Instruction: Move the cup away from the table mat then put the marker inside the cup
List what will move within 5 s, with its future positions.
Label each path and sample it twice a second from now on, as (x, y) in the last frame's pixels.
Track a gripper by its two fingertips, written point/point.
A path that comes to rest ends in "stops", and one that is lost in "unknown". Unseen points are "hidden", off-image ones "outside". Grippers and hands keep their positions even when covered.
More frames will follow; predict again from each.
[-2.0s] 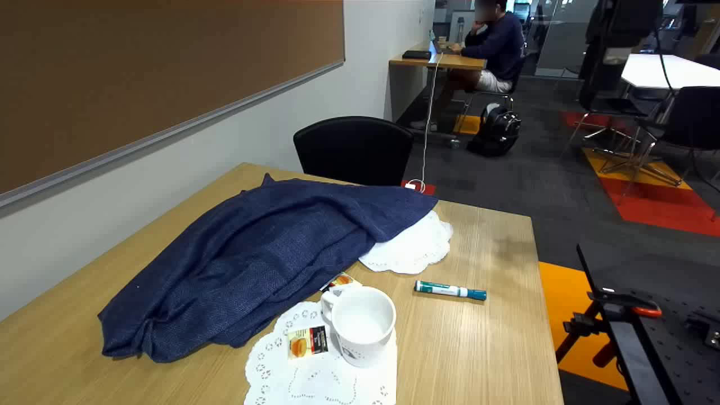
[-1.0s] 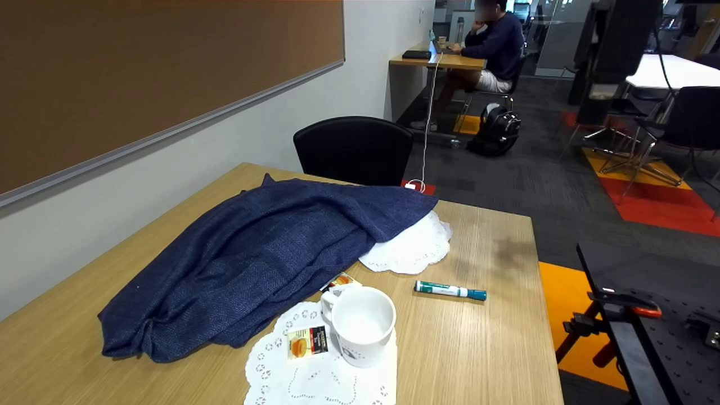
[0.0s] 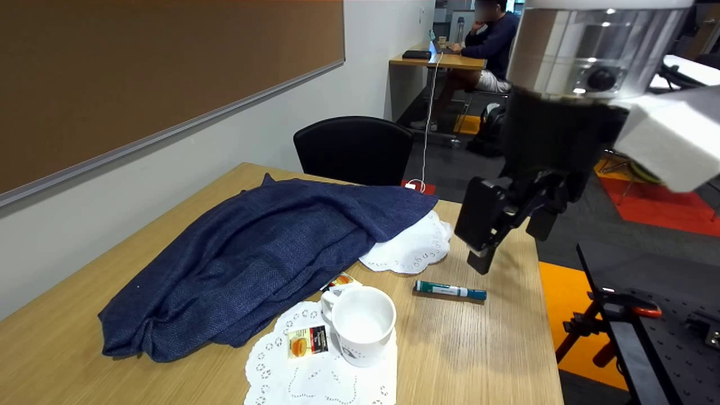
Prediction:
white mug: (362, 324) (362, 324) (362, 324) (362, 324) (362, 324) (362, 324) (362, 324) (362, 324) (362, 325) (357, 330) (370, 337)
gripper: (530, 236)/(478, 266) (498, 284)/(439, 297) (469, 304)/(414, 313) (451, 303)/(397, 310) (451, 304)/(398, 310) (452, 313)/(395, 313) (439, 321)/(385, 317) (423, 329)/(371, 324) (394, 330)/(371, 327) (386, 332)/(379, 331) (397, 337)/(390, 336)

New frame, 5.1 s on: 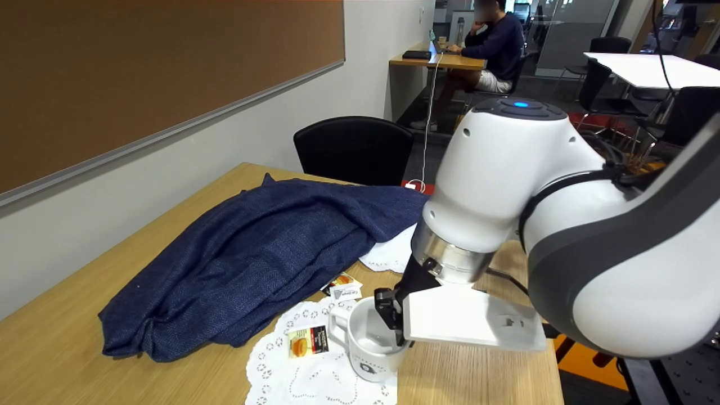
white mug: (375, 339) (421, 339) (445, 337) (450, 337) (456, 346) (463, 356) stops
white paper doily mat: (322, 362) (352, 363) stops
tea bag packet: (307, 342) (331, 348) stops
gripper: (406, 338)/(399, 338) (449, 337)/(443, 337) (474, 335)/(468, 335) (476, 334)/(470, 334) (489, 345)/(482, 345) (492, 353)/(485, 354) (505, 351)/(471, 354) (513, 341)/(458, 344) (526, 315)/(465, 322) (555, 264)/(506, 285) (538, 213)/(503, 235)

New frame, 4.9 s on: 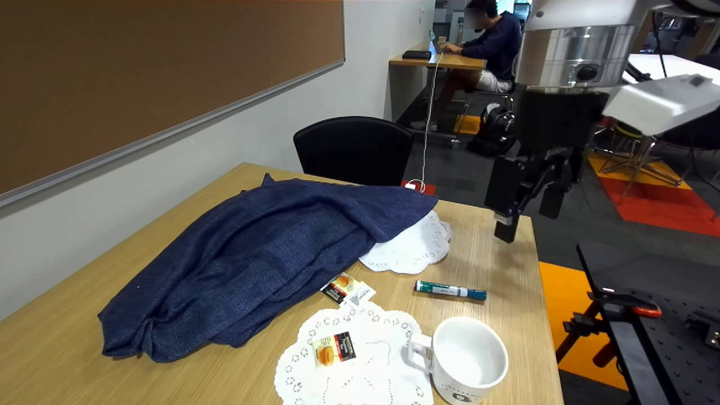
gripper: (543, 216)/(504, 237) (533, 225)/(515, 255) (532, 233)/(516, 265) (509, 232)/(492, 262) (498, 245)/(488, 279) (488, 254)/(497, 292) (484, 254)/(494, 292) (465, 248)/(473, 283) (457, 256)/(463, 290) (448, 265)/(453, 295) (441, 267)/(445, 296)

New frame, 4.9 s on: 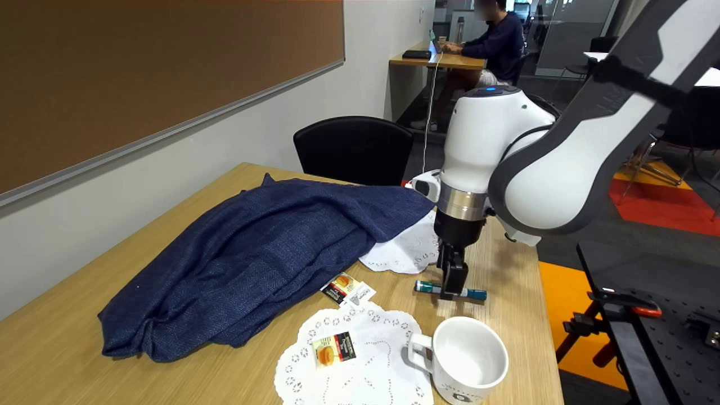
green and white marker: (450, 290) (450, 290) (448, 288) (443, 279) (442, 254) (457, 229) (471, 206) (475, 204) (459, 204) (438, 204) (407, 200)
gripper: (442, 267)/(446, 296) (437, 275)/(440, 294) (434, 281)/(435, 288) (427, 275)/(427, 283) (423, 245)/(422, 253) (436, 221)/(435, 229) (446, 199)/(447, 207) (448, 196)/(449, 204) (439, 199)/(440, 206) (415, 198)/(420, 203) (388, 192)/(395, 197)

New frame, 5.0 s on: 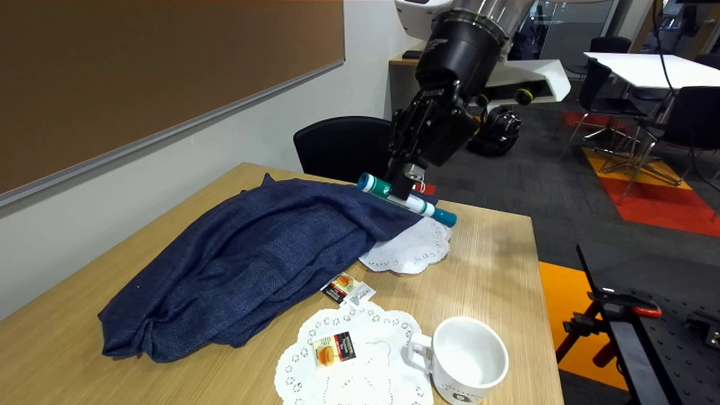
green and white marker: (407, 200) (400, 202) (388, 200) (403, 196) (438, 230) (454, 238) (465, 245) (484, 261) (489, 281) (482, 288) (472, 312)
gripper: (388, 192)/(395, 197) (381, 194)/(389, 198) (367, 187)/(378, 190) (387, 184)/(405, 187) (420, 218)/(443, 221) (443, 230)/(462, 232) (445, 234)/(464, 236) (479, 249)/(500, 252) (482, 278)/(502, 281) (471, 275)/(490, 278) (458, 283)/(503, 291)

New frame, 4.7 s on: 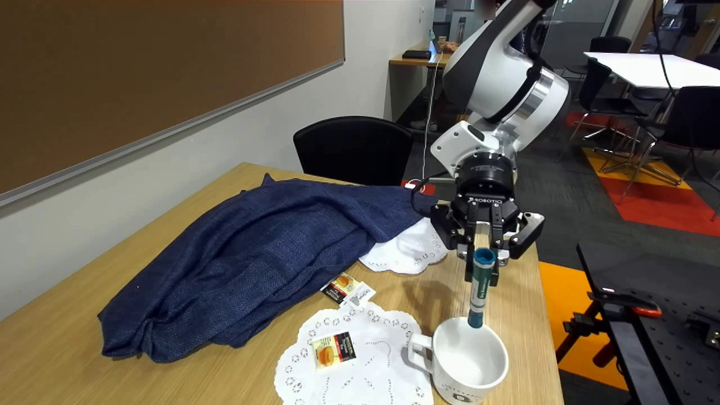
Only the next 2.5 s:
green and white marker: (479, 289) (468, 323) (457, 357) stops
gripper: (471, 279)/(489, 283) (450, 280)/(510, 290) (427, 262)/(508, 278) (423, 258)/(504, 276) (432, 232)/(519, 250) (439, 171)/(540, 190)

